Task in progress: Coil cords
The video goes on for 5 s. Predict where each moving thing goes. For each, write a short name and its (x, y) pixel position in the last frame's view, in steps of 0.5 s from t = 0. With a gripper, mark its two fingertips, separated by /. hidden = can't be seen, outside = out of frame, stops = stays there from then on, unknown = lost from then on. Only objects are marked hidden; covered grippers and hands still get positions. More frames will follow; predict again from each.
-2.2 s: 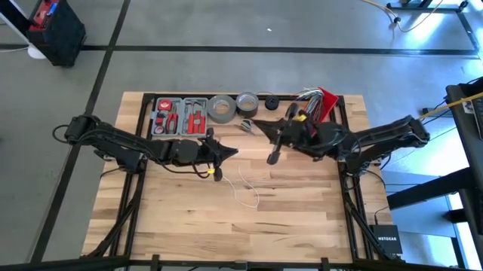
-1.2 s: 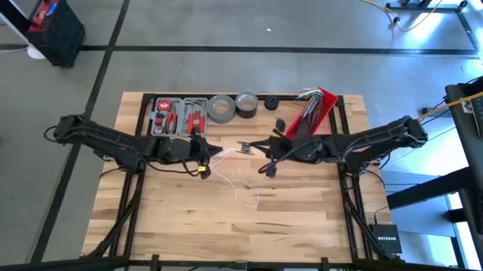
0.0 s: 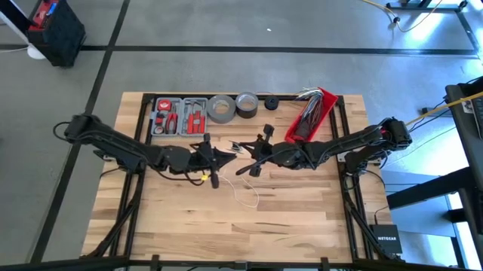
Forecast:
grey cord spool: (235, 148) (231, 143) (229, 141) (226, 134) (224, 129) (226, 130) (230, 143) (232, 148) (228, 144) (225, 141) (223, 133)
robot's left gripper: (236, 154)/(236, 154) (240, 155)/(240, 155) (241, 154)/(241, 154) (240, 154)/(240, 154) (240, 154)/(240, 154) (239, 154)/(239, 154) (224, 145)/(224, 145) (217, 143)/(217, 143) (219, 145)/(219, 145) (227, 149)/(227, 149) (228, 149)/(228, 149)
robot's right gripper: (240, 144)/(240, 143) (237, 139)/(237, 139) (236, 136)/(236, 136) (233, 128)/(233, 128) (232, 122)/(232, 121) (233, 124)/(233, 124) (237, 141)/(237, 140) (236, 144)/(236, 144) (233, 141)/(233, 141) (228, 139)/(229, 139) (229, 128)/(229, 128)

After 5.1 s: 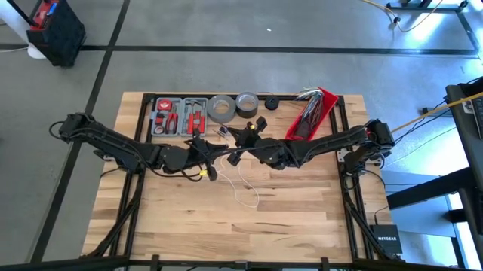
grey cord spool: (223, 132) (218, 132) (221, 127) (228, 119) (231, 134) (237, 145) (234, 151) (230, 147) (226, 142) (222, 138) (220, 135)
robot's left gripper: (228, 148)/(228, 148) (231, 147)/(231, 147) (231, 148)/(231, 148) (231, 148)/(231, 148) (224, 144)/(224, 145) (212, 142)/(212, 142) (212, 144)/(212, 144) (213, 145)/(213, 145) (223, 149)/(223, 149) (229, 151)/(230, 151) (230, 150)/(230, 150)
robot's right gripper: (229, 126)/(229, 126) (224, 126)/(225, 126) (228, 121)/(228, 121) (238, 112)/(238, 112) (238, 129)/(238, 129) (242, 140)/(242, 140) (237, 147)/(237, 147) (233, 140)/(233, 140) (231, 136)/(231, 136) (230, 132)/(230, 132) (226, 131)/(226, 130)

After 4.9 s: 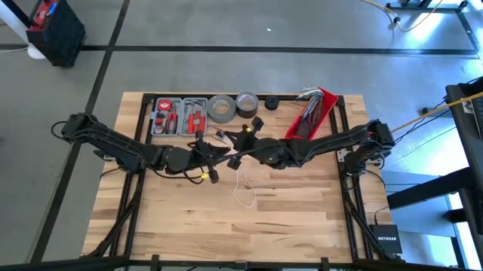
grey cord spool: (219, 135) (222, 131) (226, 129) (231, 135) (235, 143) (234, 149) (226, 146) (223, 140) (220, 133) (224, 125) (230, 123)
robot's left gripper: (230, 150)/(230, 150) (230, 149)/(230, 149) (230, 149)/(230, 149) (229, 150)/(229, 150) (225, 149)/(225, 149) (219, 145)/(219, 145) (223, 148)/(223, 148) (227, 151)/(227, 151) stops
robot's right gripper: (226, 131)/(226, 131) (229, 126)/(229, 126) (236, 121)/(236, 121) (238, 126)/(238, 126) (243, 139)/(243, 139) (239, 146)/(239, 146) (228, 142)/(228, 142) (224, 132)/(224, 132) (226, 127)/(226, 127) (234, 119)/(234, 119) (238, 119)/(238, 118)

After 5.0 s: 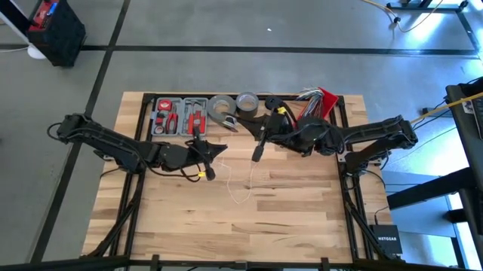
grey cord spool: (229, 122) (233, 136) (234, 148) (233, 150) (232, 154) (230, 153) (229, 147) (225, 143) (216, 140) (219, 133) (232, 116)
robot's left gripper: (227, 148)/(227, 148) (216, 140)/(216, 140) (213, 142)/(213, 142) (212, 142)/(212, 142) (210, 139)/(210, 139) (212, 141)/(212, 141) (217, 148)/(217, 148) (228, 151)/(228, 151) stops
robot's right gripper: (238, 118)/(238, 118) (239, 134)/(240, 134) (238, 146)/(238, 146) (239, 143)/(239, 143) (235, 151)/(235, 151) (238, 149)/(238, 149) (235, 143)/(235, 143) (230, 140)/(230, 140) (223, 136)/(223, 136) (227, 128)/(227, 128) (242, 111)/(242, 111)

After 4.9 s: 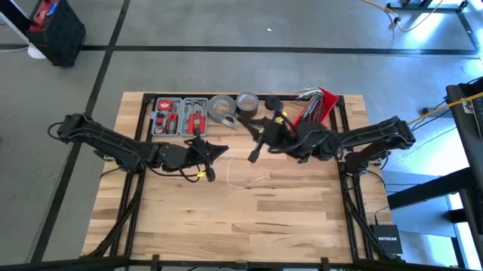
grey cord spool: (229, 120) (236, 116) (235, 132) (236, 142) (237, 147) (238, 150) (237, 153) (236, 160) (236, 153) (229, 152) (226, 147)
thin white cord: (241, 166) (239, 165) (241, 175) (243, 182) (244, 185) (244, 187) (243, 187) (237, 184) (233, 183) (234, 182) (237, 180)
robot's left gripper: (228, 150)/(228, 150) (227, 149)/(227, 149) (224, 152)/(225, 153) (231, 156)/(233, 164) (246, 166)/(246, 174) (249, 172)/(248, 180) (245, 168)/(245, 168) (222, 158)/(222, 158) (222, 160)/(222, 161) (234, 161)/(234, 162) (238, 156)/(238, 157)
robot's right gripper: (239, 116)/(239, 115) (245, 114)/(245, 114) (243, 128)/(243, 128) (246, 141)/(246, 141) (245, 146)/(245, 146) (245, 147)/(245, 146) (245, 149)/(246, 149) (243, 155)/(243, 155) (243, 150)/(243, 150) (233, 149)/(233, 148) (232, 141)/(232, 141)

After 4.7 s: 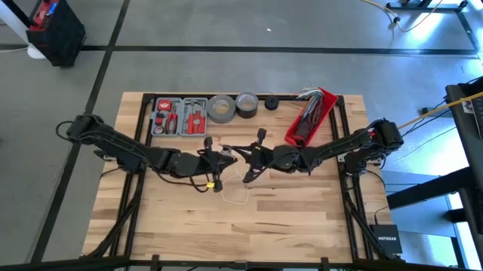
grey cord spool: (226, 151) (225, 144) (232, 145) (240, 153) (243, 156) (245, 159) (243, 161) (239, 163) stops
thin white cord: (235, 181) (238, 179) (239, 172) (241, 175) (245, 178) stops
robot's left gripper: (236, 160)/(236, 160) (238, 156)/(238, 156) (238, 155)/(238, 156) (235, 155)/(236, 155) (223, 154)/(223, 155) (223, 156)/(224, 163) (243, 165)/(244, 173) (256, 172)/(256, 180) (262, 178)/(261, 186) (265, 183)/(265, 184) (247, 164)/(247, 164)
robot's right gripper: (232, 147)/(232, 147) (232, 140)/(232, 140) (240, 143)/(240, 142) (250, 153)/(250, 153) (256, 160)/(256, 159) (256, 159)/(256, 159) (248, 156)/(248, 156) (245, 162)/(245, 162) stops

